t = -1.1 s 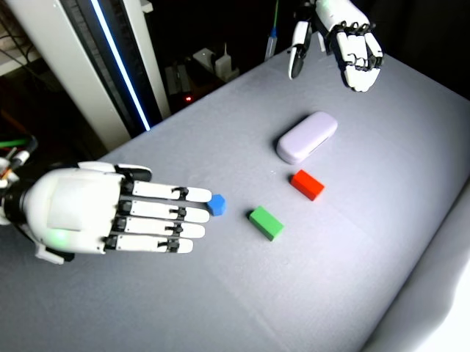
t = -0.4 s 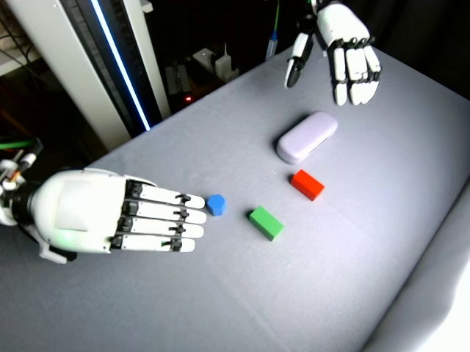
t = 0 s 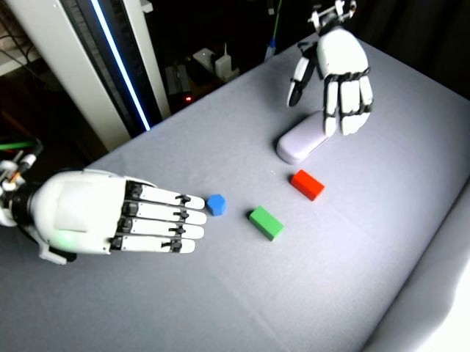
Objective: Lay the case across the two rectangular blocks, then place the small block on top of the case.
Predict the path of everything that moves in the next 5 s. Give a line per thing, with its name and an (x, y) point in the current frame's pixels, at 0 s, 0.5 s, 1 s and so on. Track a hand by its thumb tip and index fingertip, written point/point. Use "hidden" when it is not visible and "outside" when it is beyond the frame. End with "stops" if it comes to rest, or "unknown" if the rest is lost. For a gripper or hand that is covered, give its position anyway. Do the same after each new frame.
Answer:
lavender case: (307, 137) (307, 137) (303, 132) (298, 130) (290, 163) (289, 195) (292, 196) stops
left robot hand: (156, 190)/(203, 203) (155, 189)/(203, 203) (154, 191)/(202, 203) (156, 190)/(204, 203) (156, 190)/(208, 203) (159, 186)/(210, 201) (159, 185)/(209, 203) (159, 186)/(209, 201) (159, 187)/(210, 200) (163, 184)/(215, 194) (184, 180)/(231, 191)
right robot hand: (291, 105)/(329, 135) (292, 115)/(323, 151) (296, 119)/(321, 145) (295, 118)/(323, 145) (291, 145)/(322, 179) (285, 174)/(314, 212) (286, 176)/(314, 213) (287, 178)/(316, 216) (286, 154)/(323, 189) (293, 109)/(340, 116) (300, 87)/(353, 83)

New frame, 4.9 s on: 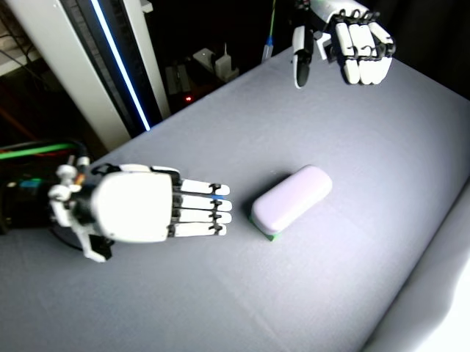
small blue hexagonal block: (216, 205) hidden hidden hidden hidden hidden hidden hidden hidden hidden (284, 204)
left robot hand: (178, 176)/(228, 190) (202, 195)/(235, 194) (212, 197)/(230, 197) (222, 184)/(242, 181) (233, 170)/(254, 165) (247, 168)/(268, 163) (266, 186)/(287, 181) (279, 198)/(299, 193) (279, 197)/(304, 191) (282, 175)/(327, 158) (289, 150)/(352, 122)
right robot hand: (300, 87)/(353, 83) (301, 87)/(353, 82) (296, 87)/(349, 85) (294, 87)/(346, 87) (292, 88)/(344, 89) (292, 89)/(342, 90) (292, 89)/(342, 91) (291, 90)/(341, 93) stops

